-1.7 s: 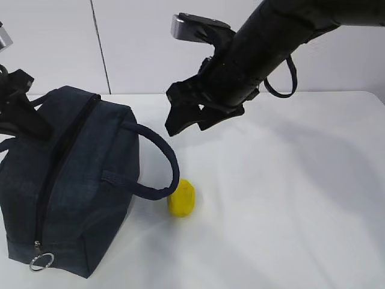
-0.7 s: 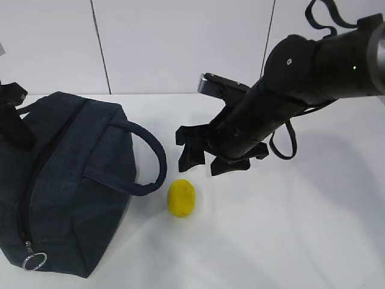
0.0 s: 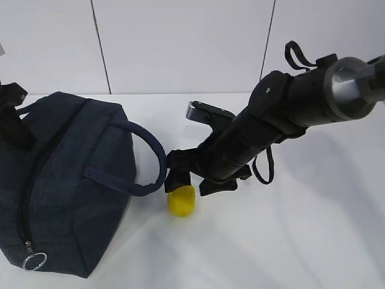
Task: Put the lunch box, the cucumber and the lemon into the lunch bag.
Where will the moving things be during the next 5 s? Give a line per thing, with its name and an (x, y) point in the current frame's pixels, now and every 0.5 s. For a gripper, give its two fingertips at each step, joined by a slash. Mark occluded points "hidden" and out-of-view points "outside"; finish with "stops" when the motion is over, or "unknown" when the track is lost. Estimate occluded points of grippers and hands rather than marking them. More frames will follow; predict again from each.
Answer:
yellow lemon: (181, 197) (181, 197) (182, 198) (183, 198) (178, 171) (168, 125) (126, 118) (101, 123) (100, 141) (94, 158) (88, 163)
navy lunch bag: (61, 183) (61, 183) (61, 183) (61, 183) (64, 182) (69, 180) (76, 178) (80, 176) stops
robot's left gripper: (34, 148)/(34, 148) (34, 148)/(34, 148) (34, 148)/(34, 148) (34, 147)/(34, 147) (39, 145)/(39, 145) (55, 137)/(55, 137) (64, 133)/(64, 133) stops
robot's right gripper: (167, 188)/(197, 192) (167, 195)/(197, 198) (167, 199)/(196, 203) (172, 198)/(191, 201) (177, 174)/(196, 176) (156, 123)/(175, 130) (102, 78)/(121, 90) (91, 125)/(110, 129) (87, 151)/(108, 148) (86, 156)/(110, 146) (79, 126)/(104, 117)

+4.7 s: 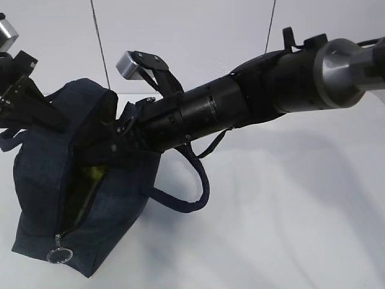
yellow lemon: (90, 164) (87, 163) (86, 163) (85, 163) (87, 163) (88, 163) (90, 163) (92, 161) (135, 156) (163, 159) (166, 158)
navy lunch bag: (83, 176) (79, 177) (77, 178) (77, 178) (76, 178) (75, 178) (75, 178) (77, 175) (125, 172) (154, 174) (157, 173)
robot's left gripper: (68, 130)/(68, 130) (65, 132)/(65, 132) (63, 133)/(63, 133) (63, 133)/(63, 133) (62, 134)/(62, 134) (62, 134)/(62, 134) (62, 134)/(62, 134) (62, 131)/(62, 131) (108, 132)/(108, 132) (124, 144)/(124, 144) (124, 137)/(124, 137)
robot's right gripper: (80, 160)/(104, 149) (94, 114)/(119, 110) (130, 129)/(144, 132) (130, 130)/(149, 141) (124, 145)/(146, 160) (113, 153)/(134, 168) (123, 160)/(124, 161) (130, 153)/(131, 153) (159, 143)/(159, 142) (190, 140)/(191, 140) (204, 143)/(205, 143)

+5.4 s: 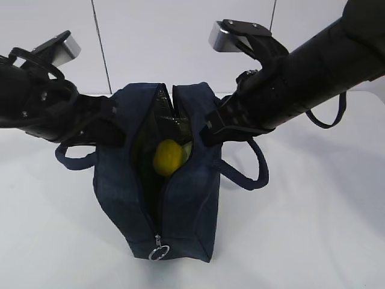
yellow lemon: (168, 157) (168, 159) (169, 160) (171, 160) (177, 158) stops
navy lunch bag: (159, 172) (164, 173) (167, 174) (171, 176) (178, 176) stops
robot's left gripper: (127, 142)/(127, 142) (146, 147)/(146, 147) (144, 144)/(144, 144) (138, 138)/(147, 138) (131, 128)/(153, 128) (126, 112)/(148, 115) (106, 115)/(128, 118) (97, 134)/(120, 138) (111, 165)/(133, 171) (114, 173)/(137, 177) (121, 184)/(143, 188)
robot's right gripper: (203, 138)/(203, 138) (203, 142)/(203, 142) (202, 141)/(204, 140) (197, 139)/(208, 134) (193, 125)/(204, 119) (210, 132)/(220, 124) (217, 116)/(228, 108) (219, 154)/(231, 146) (221, 217)/(231, 205) (224, 249)/(233, 235) (220, 260)/(228, 245)

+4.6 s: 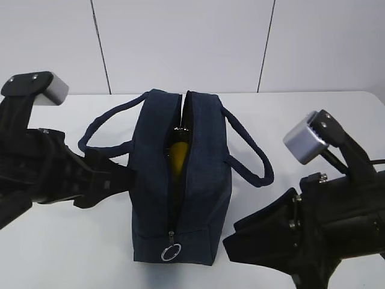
robot's left gripper: (115, 175)/(137, 179) (124, 187)/(146, 191) (138, 191)/(139, 191) (138, 192)/(139, 192) (140, 191)/(141, 191) (141, 189)/(142, 189) stops
robot's right gripper: (225, 252)/(233, 238) (214, 259)/(223, 245) (208, 262)/(215, 246) (208, 259)/(213, 240) (206, 276)/(208, 255) (192, 274)/(193, 253) (184, 274)/(185, 255) (178, 253)/(180, 234) (179, 260)/(180, 242) (169, 263)/(170, 244) (164, 271)/(164, 251)

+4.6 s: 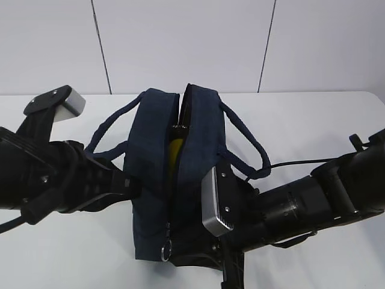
navy lunch bag: (177, 173) (178, 173) (178, 173) (176, 171) (174, 168) (173, 167) stops
robot's right gripper: (170, 262)/(171, 244) (167, 270)/(168, 250) (175, 264)/(176, 245) (173, 253)/(174, 235) (160, 243)/(161, 225) (149, 261)/(150, 242) (150, 261)/(152, 242) (151, 255)/(154, 238) (148, 243)/(152, 226) stops

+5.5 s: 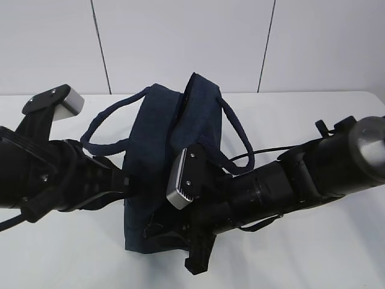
robot's left gripper: (143, 188)/(143, 188) (143, 188)/(143, 188) (143, 188)/(143, 188) (143, 188)/(143, 188) (143, 188)/(143, 188) (142, 188)/(143, 188) (142, 187)/(142, 187) (141, 186)/(141, 186) (140, 184)/(141, 184) (138, 182)/(139, 182) (137, 179)/(137, 179)
robot's right gripper: (147, 244)/(151, 228) (146, 247)/(150, 231) (147, 242)/(149, 235) (148, 238)/(148, 238) (152, 239)/(152, 239) (155, 247)/(155, 247) (161, 252)/(161, 252) (168, 248)/(168, 248) (172, 246)/(172, 246) (175, 243)/(175, 243) (175, 243)/(175, 243)

